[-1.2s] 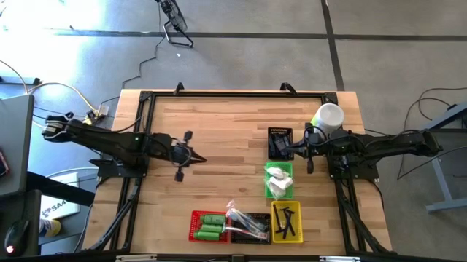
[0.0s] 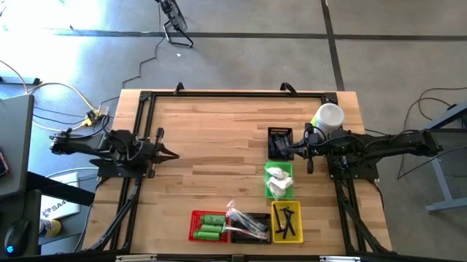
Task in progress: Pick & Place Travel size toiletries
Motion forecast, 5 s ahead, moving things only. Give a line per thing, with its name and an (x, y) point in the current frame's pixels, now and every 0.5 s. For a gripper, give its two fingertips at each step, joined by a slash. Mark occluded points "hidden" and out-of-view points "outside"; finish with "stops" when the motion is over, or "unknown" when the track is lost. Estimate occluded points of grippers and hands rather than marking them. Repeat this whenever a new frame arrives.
robot's right gripper: (285, 148)/(285, 148) (285, 148)/(285, 148) (285, 148)/(285, 148) (285, 148)/(285, 148) (285, 149)/(285, 149) (285, 149)/(285, 149) (292, 141)/(292, 141) (303, 142)/(303, 142) (306, 143)/(306, 143) (300, 148)/(300, 148) (296, 152)/(296, 152)

